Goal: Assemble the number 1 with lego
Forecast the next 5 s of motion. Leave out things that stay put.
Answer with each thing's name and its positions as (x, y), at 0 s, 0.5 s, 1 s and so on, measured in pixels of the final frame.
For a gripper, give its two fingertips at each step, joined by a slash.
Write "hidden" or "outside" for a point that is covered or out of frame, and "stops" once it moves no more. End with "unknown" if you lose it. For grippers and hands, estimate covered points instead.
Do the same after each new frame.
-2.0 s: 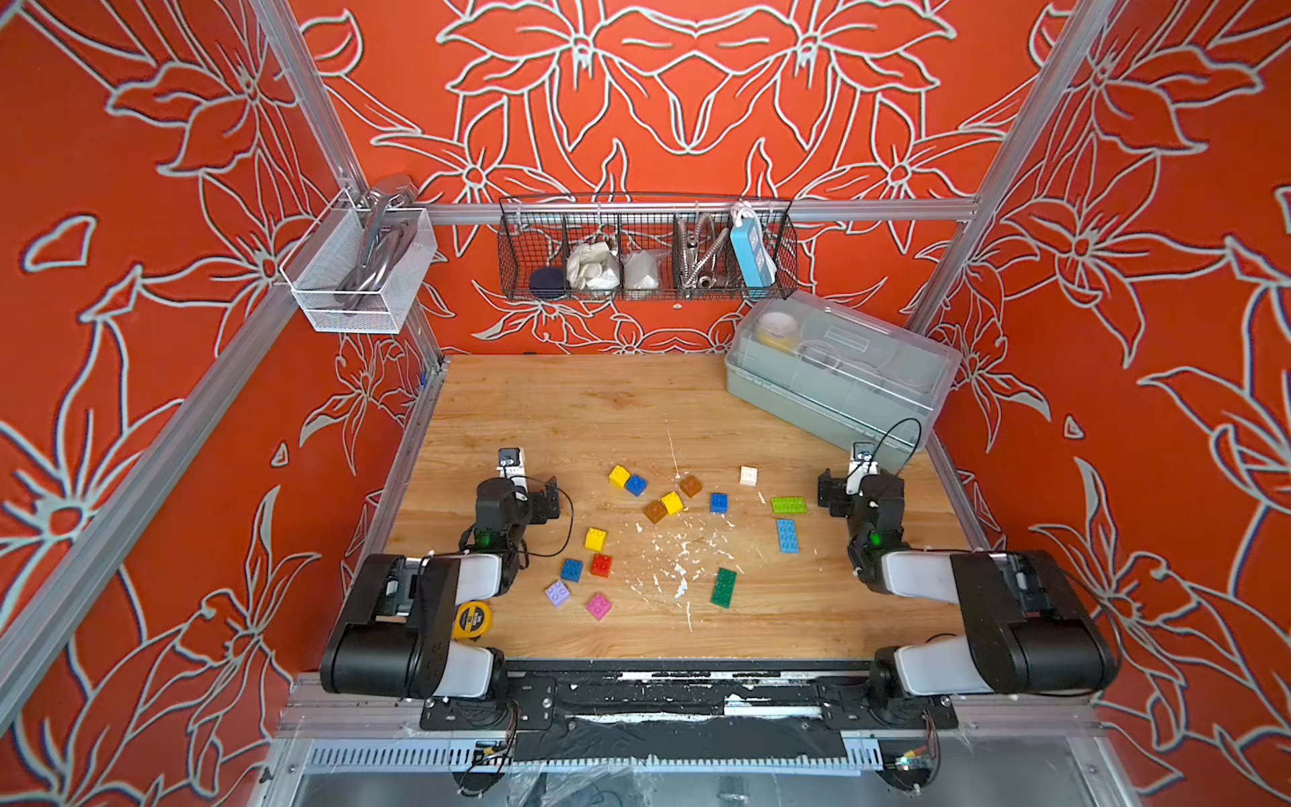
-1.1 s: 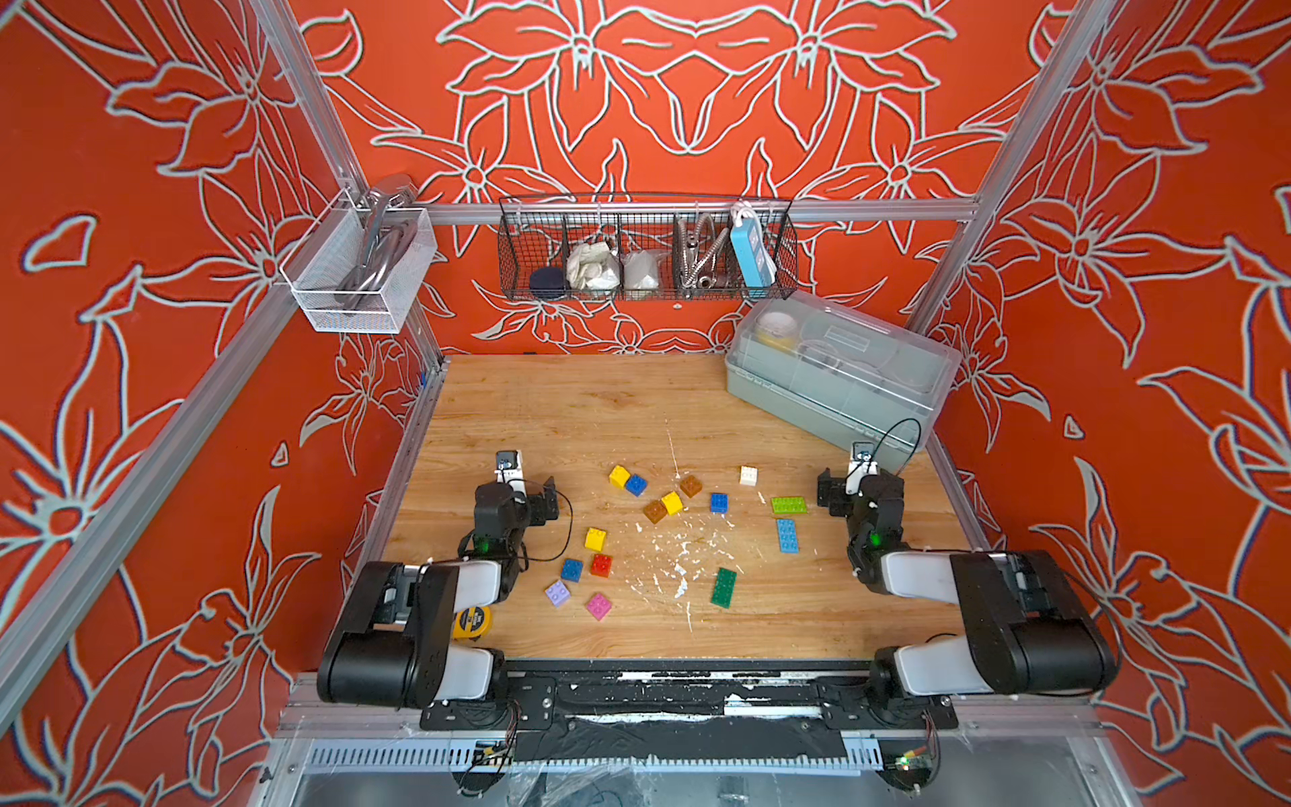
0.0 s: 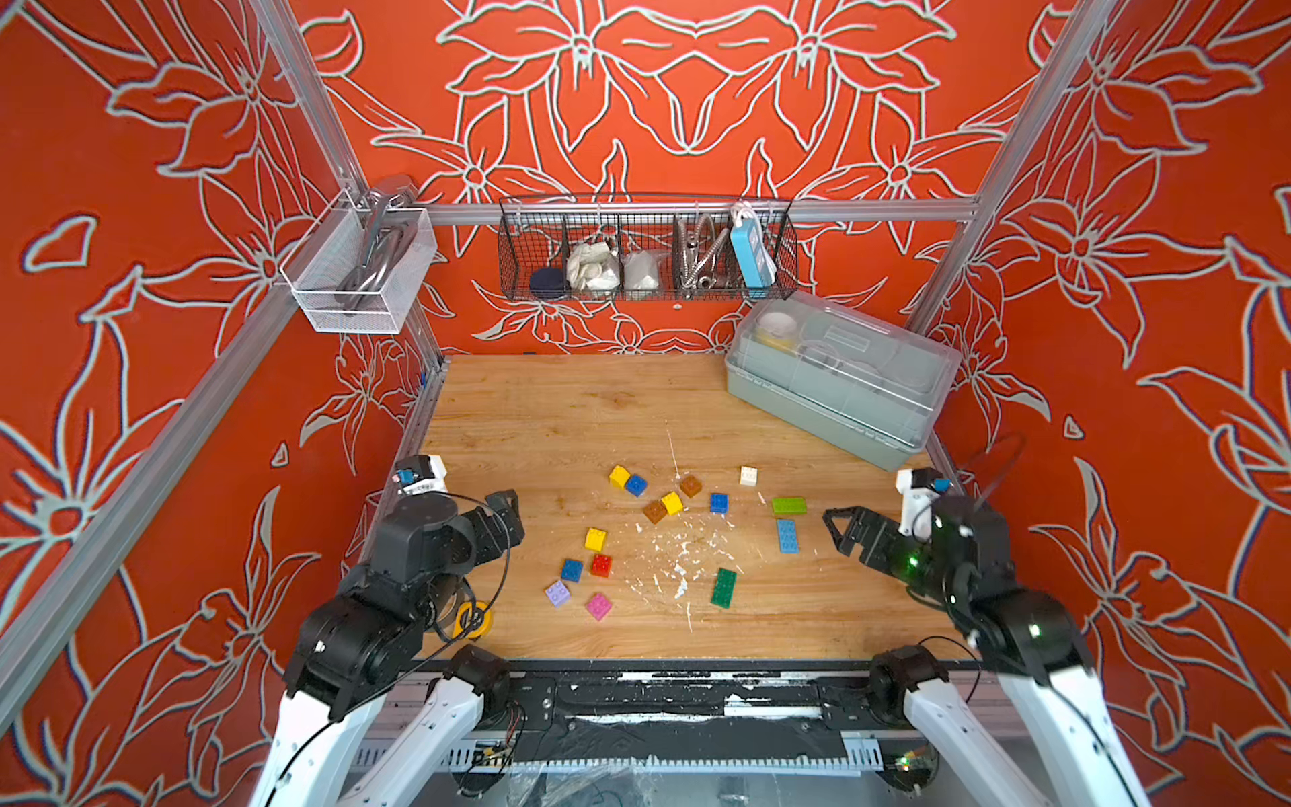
robot's left gripper: (456, 515)/(516, 493) (484, 539)/(544, 523) (508, 535)/(565, 524) (508, 535)/(565, 524) (516, 541)/(571, 534) (525, 539)/(578, 537) stops
robot's right gripper: (824, 513)/(867, 533) (767, 565)/(809, 577) (712, 560)/(752, 568) (661, 547)/(697, 550) (698, 563)/(738, 569) (692, 575)/(731, 581) (655, 551)/(693, 549) (649, 597)/(686, 595) (680, 591)/(716, 594) (706, 570)/(752, 573) (691, 549)/(739, 562)

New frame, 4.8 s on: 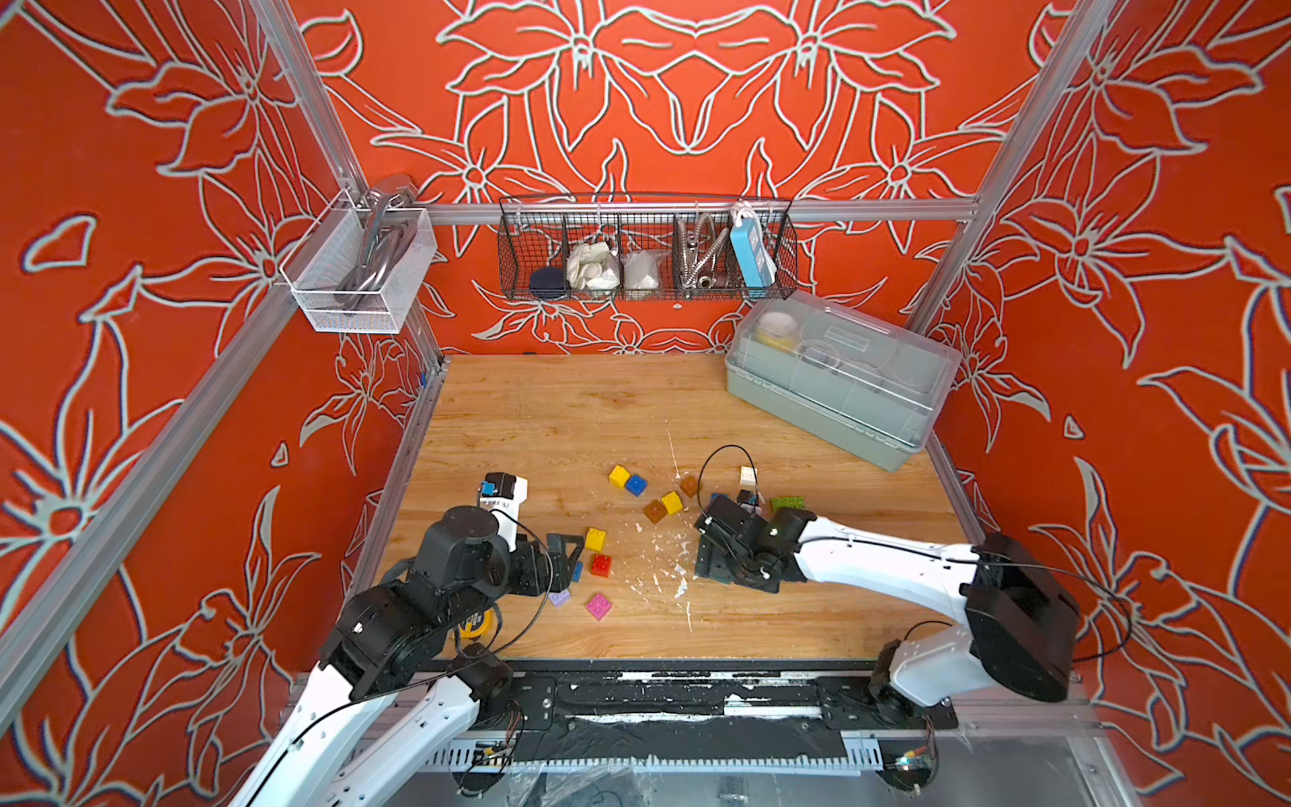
robot's right gripper: (702, 561)/(751, 572) (694, 553)/(743, 567) (693, 558)/(731, 569) (669, 551)/(702, 553) (663, 550)/(697, 547) (662, 554)/(705, 547) (604, 614)/(636, 587) (590, 616)/(620, 588) (588, 619)/(615, 594) (605, 609)/(620, 598) (669, 556)/(687, 555)

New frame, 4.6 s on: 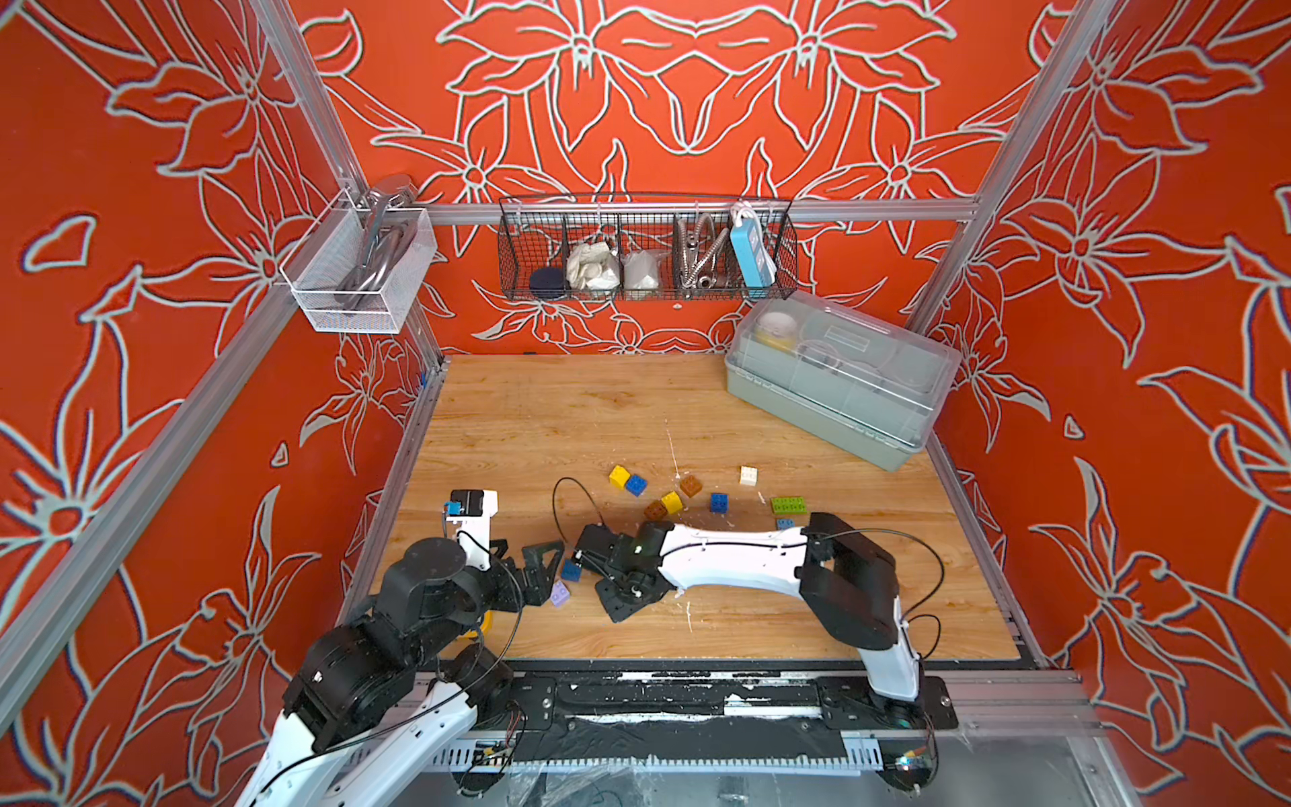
robot's right gripper: (615, 605)/(631, 595) (673, 551)/(691, 551) (677, 553)/(694, 552) (673, 549)/(690, 548) (670, 550)/(687, 549) (678, 552)/(696, 552) (679, 557)/(696, 557) stops

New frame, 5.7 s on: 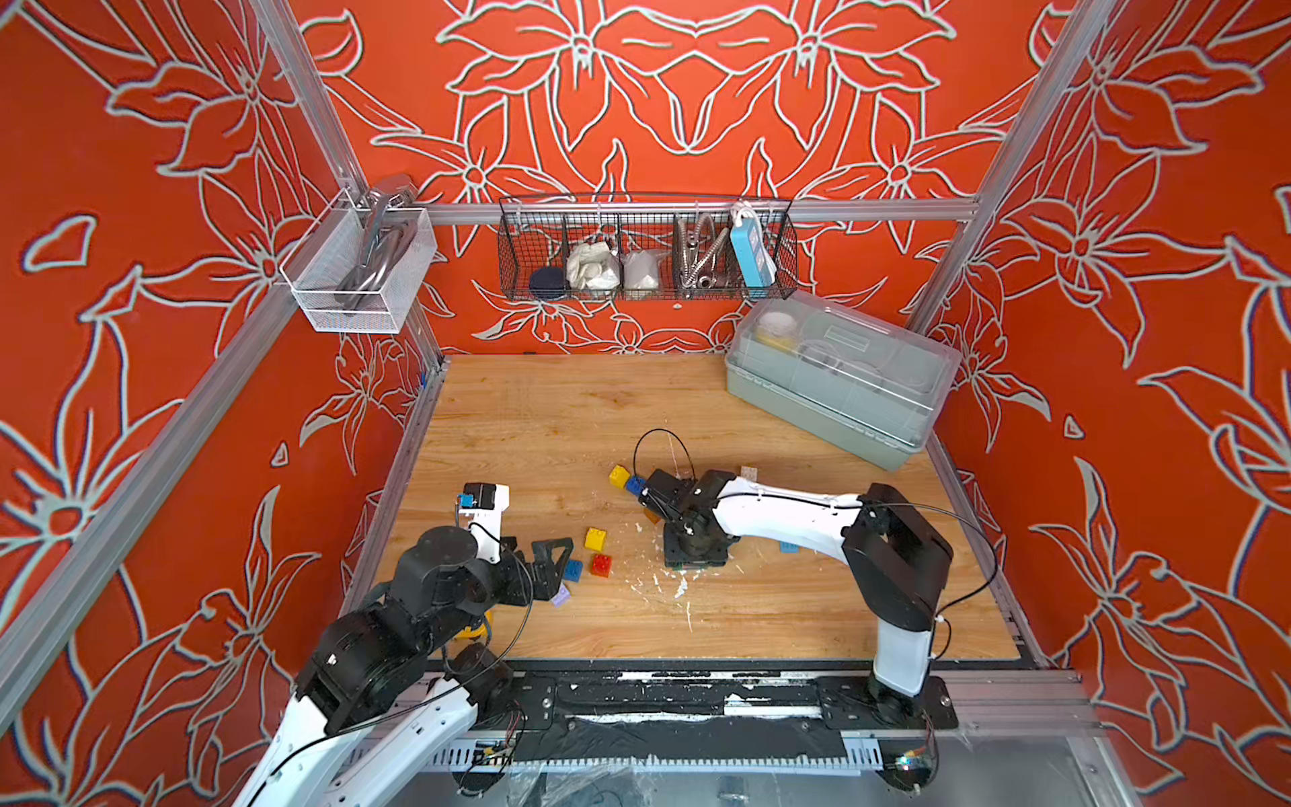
blue square lego brick: hidden hidden hidden hidden hidden hidden hidden (718, 502) (719, 503) (716, 516) (705, 540)
robot's left gripper: (519, 540)/(572, 542) (519, 540)/(572, 542) (519, 540)/(572, 542) (519, 540)/(572, 542) (519, 540)/(572, 542) (520, 540)/(573, 542) (544, 539)/(596, 537) (585, 559)/(628, 549) (586, 555)/(627, 545) (582, 553)/(622, 542) (577, 556)/(616, 545)
robot's right gripper: (675, 559)/(705, 559) (679, 539)/(711, 539) (690, 547)/(721, 547) (690, 553)/(719, 553) (689, 555)/(718, 557) (692, 542)/(722, 542) (711, 502)/(741, 504) (710, 495)/(738, 497) (710, 497)/(731, 499) (718, 508)/(734, 510) (694, 537)/(711, 537)

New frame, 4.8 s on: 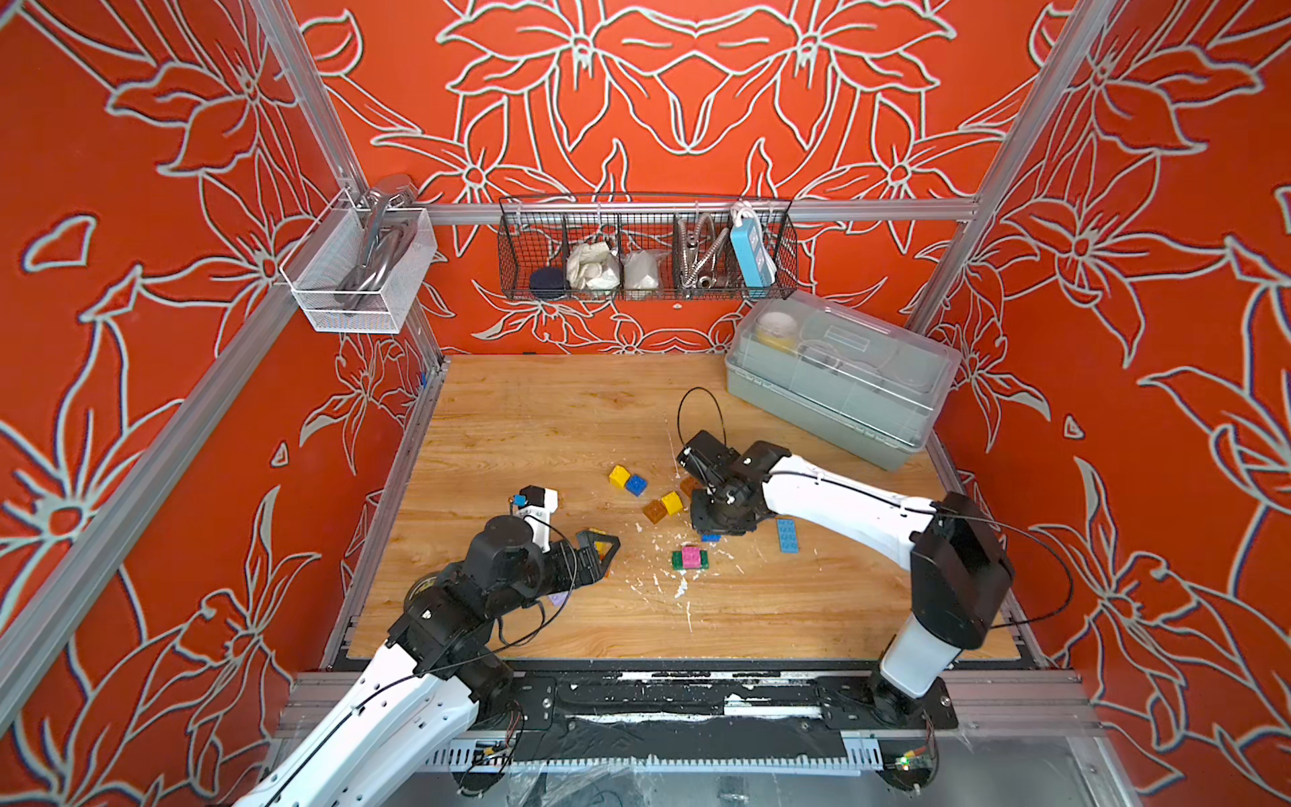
blue square lego brick: (710, 533) (698, 551) stops
robot's left gripper: (579, 554)/(618, 543) (575, 558)/(614, 547) (574, 558)/(612, 546) (572, 556)/(610, 545) (570, 560)/(608, 548) (570, 560)/(608, 548) (560, 570)/(602, 549) (541, 591)/(571, 570) (525, 616)/(555, 593) (532, 611)/(563, 587) (541, 607)/(571, 587)
robot's right gripper: (702, 525)/(719, 526) (689, 546)/(707, 547) (684, 547)/(702, 547) (683, 547)/(700, 548) (683, 548)/(700, 548) (676, 540)/(709, 540) (712, 521)/(755, 524) (732, 538)/(778, 548) (721, 539)/(766, 549) stops

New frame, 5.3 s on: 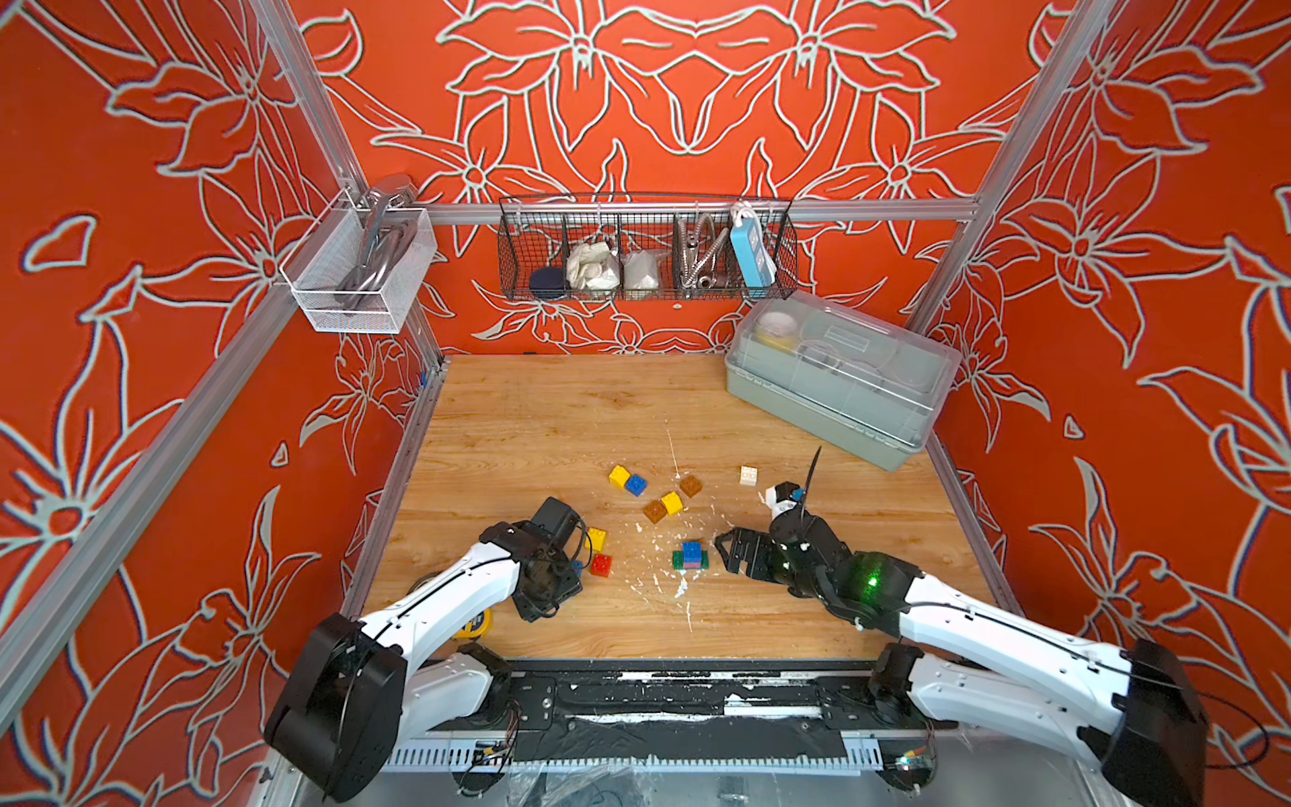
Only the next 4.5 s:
robot's left gripper: (544, 607)/(571, 590) (542, 606)/(560, 597) (574, 595)/(591, 590) (622, 591)/(639, 590) (634, 593)/(654, 592) stops

